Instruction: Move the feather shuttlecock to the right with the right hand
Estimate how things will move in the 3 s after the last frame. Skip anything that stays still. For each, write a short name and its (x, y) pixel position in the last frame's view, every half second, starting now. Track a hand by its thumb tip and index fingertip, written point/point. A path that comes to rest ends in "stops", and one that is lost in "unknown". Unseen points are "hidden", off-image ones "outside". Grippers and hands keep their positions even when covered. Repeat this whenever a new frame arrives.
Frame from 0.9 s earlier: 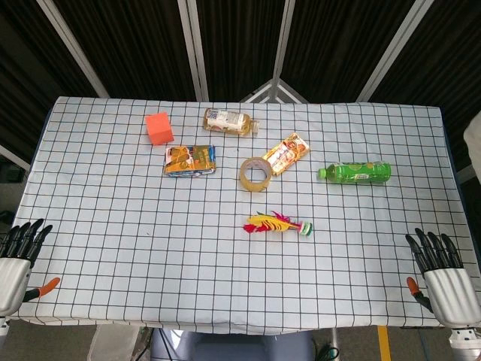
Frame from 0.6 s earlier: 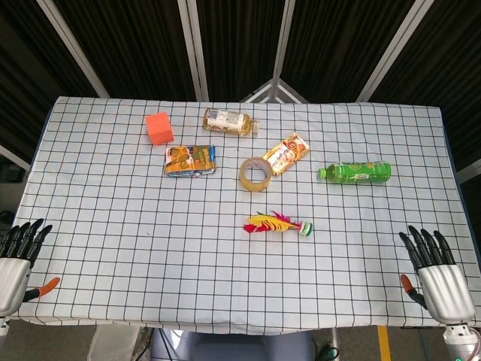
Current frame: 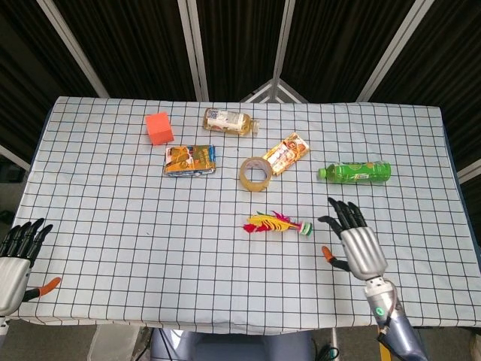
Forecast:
colorful feather shuttlecock: (278, 224) (278, 224) (278, 224) (276, 226) (277, 226) (306, 219) (322, 222)
right robot hand: (324, 247)/(318, 219) (262, 245)/(257, 230) (250, 226)/(248, 214) (252, 227)/(250, 220) (260, 220)/(259, 216) (317, 212)/(318, 207) (334, 221)/(341, 187)

